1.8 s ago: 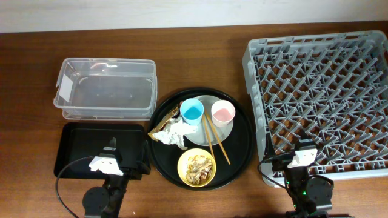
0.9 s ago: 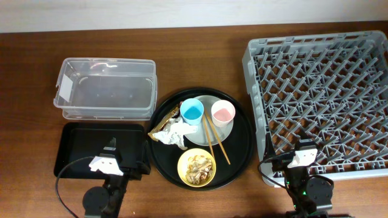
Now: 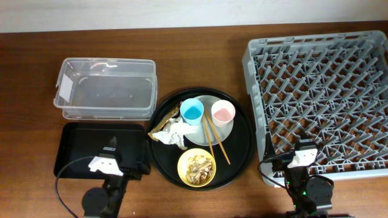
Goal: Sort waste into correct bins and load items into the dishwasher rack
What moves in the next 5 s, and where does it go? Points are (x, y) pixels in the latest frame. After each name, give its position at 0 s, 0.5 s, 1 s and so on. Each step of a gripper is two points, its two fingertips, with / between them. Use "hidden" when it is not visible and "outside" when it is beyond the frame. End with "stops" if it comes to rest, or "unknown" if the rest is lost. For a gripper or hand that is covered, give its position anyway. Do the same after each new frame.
blue cup: (192, 111) (192, 111) (192, 111) (192, 111) (192, 111) (187, 113) (184, 114) (183, 115) (182, 115) (182, 115) (187, 114)
pink cup: (222, 113) (222, 113) (222, 113) (222, 113) (222, 113) (217, 115) (213, 117) (213, 117) (213, 117) (213, 117) (217, 115)
grey plate: (207, 121) (207, 121) (207, 121) (207, 121) (206, 121) (200, 124) (196, 125) (196, 125) (196, 125) (196, 125) (200, 124)
large crumpled white napkin: (176, 133) (176, 133) (176, 133) (176, 133) (176, 133) (173, 135) (172, 136) hidden (119, 150) stops
small crumpled white tissue: (171, 125) (171, 125) (171, 125) hidden hidden hidden hidden hidden (162, 127) (162, 127) hidden
wooden chopstick: (218, 138) (218, 138) (218, 138) (218, 138) (217, 138) (211, 140) (207, 141) (207, 141) (207, 141) (207, 141) (211, 139)
robot's left gripper: (116, 138)/(146, 141) (108, 144)/(142, 142) (151, 138)/(153, 137) (159, 144)/(182, 137) (164, 138)/(183, 131) (170, 138)/(173, 136) (173, 134)/(173, 134) (140, 135)/(140, 135) (104, 158)/(126, 146) (142, 134)/(142, 134) (172, 139)/(172, 139)

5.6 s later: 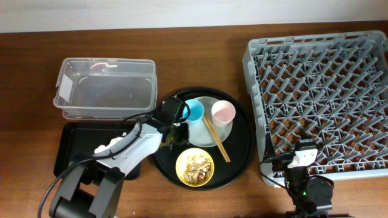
blue cup: (193, 112) (194, 112) (196, 111) (196, 111) (191, 113) (190, 113) (190, 116) (191, 119) (192, 122) stops
gold wrapper: hidden hidden hidden hidden hidden hidden hidden hidden hidden (116, 75) (118, 84)
wooden chopstick: (217, 136) (219, 135) (221, 133) (222, 133) (220, 129) stops
wooden chopstick: (215, 137) (217, 136) (219, 135) (220, 134) (218, 130) stops
robot's left gripper: (181, 137)/(181, 137) (176, 133)/(187, 134) (153, 115)/(172, 124) (158, 120)/(174, 128) (163, 125)/(168, 127) (163, 129)/(163, 129) (145, 139)/(145, 139) (119, 159)/(119, 159) (118, 140)/(118, 140) (131, 85)/(132, 85) (121, 108)/(133, 105)

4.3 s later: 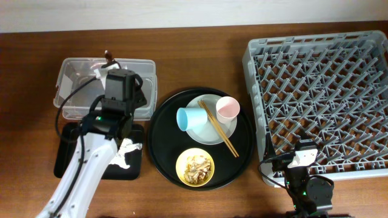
large crumpled white napkin: (120, 153) (120, 153) (120, 153) (120, 153) (120, 153) (120, 153) (120, 153) (120, 155) (106, 106) (123, 96) (127, 95)
gold wrapper: (115, 71) (118, 81) (120, 91) (121, 96) (121, 96) (121, 96) (121, 96) (121, 96) (121, 96) hidden hidden
robot's left gripper: (127, 89)/(127, 89) (127, 89)/(142, 84) (108, 141)/(125, 132) (116, 155)/(128, 141) (112, 153)/(122, 138) (115, 156)/(124, 143) (116, 156)/(124, 144) (120, 153)/(120, 153) (103, 110)/(103, 110) (116, 82)/(121, 78) (136, 109)/(154, 103)

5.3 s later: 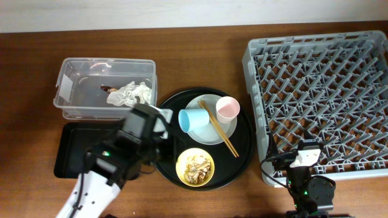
yellow bowl: (195, 167) (195, 167) (195, 167) (194, 166) (187, 160) (155, 150) (115, 140) (100, 137) (94, 136) (89, 136) (94, 137)
food scraps: (196, 170) hidden hidden hidden hidden hidden (104, 141) (100, 147) (95, 154) (91, 161) (93, 159)
robot's left gripper: (180, 144)/(183, 144) (209, 169)/(215, 171) (212, 172)/(217, 174) (211, 172)/(213, 173) (207, 166)/(207, 166) (160, 142)/(160, 142) (124, 130)/(124, 130) (105, 126)/(105, 126) (87, 132)/(87, 132) stops

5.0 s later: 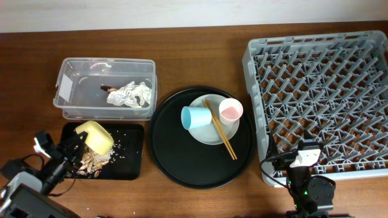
yellow bowl: (95, 137) (101, 139) (125, 145) (159, 146) (184, 156) (187, 154) (192, 156) stops
robot's left gripper: (87, 133)/(87, 133) (86, 132)/(86, 132) (133, 140)/(133, 140) (174, 142)/(174, 142) (198, 157)/(199, 157) (198, 155)/(201, 156) (200, 147)/(210, 149) (178, 116)/(194, 117) (189, 117)/(201, 118) (195, 119)/(206, 120) (193, 119)/(199, 119)
robot's right gripper: (271, 133)/(303, 131) (271, 133)/(303, 131) (271, 133)/(303, 131) (271, 133)/(303, 131) (271, 133)/(303, 131) (271, 133)/(303, 131) (271, 133)/(303, 131) (271, 133)/(303, 131) (271, 133)/(303, 131) (271, 133)/(303, 131) (263, 136)/(294, 129)

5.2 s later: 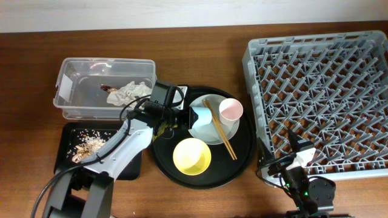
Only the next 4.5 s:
blue cup: (197, 117) (193, 111) (193, 93) (207, 109) (225, 132) (240, 143) (239, 136) (238, 116) hidden hidden
robot's left gripper: (193, 116)/(198, 117) (195, 113)/(196, 113) (192, 92)/(192, 92) (208, 122)/(208, 122) (208, 139)/(208, 139) (224, 151)/(224, 151) (215, 131)/(217, 139) (189, 109)/(198, 121) stops
robot's right gripper: (258, 138)/(286, 130) (256, 147)/(281, 136) (260, 166)/(285, 152) (241, 165)/(252, 146) (238, 156)/(241, 135) (239, 154)/(240, 138) (239, 150)/(241, 136) (239, 111)/(244, 107) (272, 81)/(288, 80) (266, 80)/(282, 79)

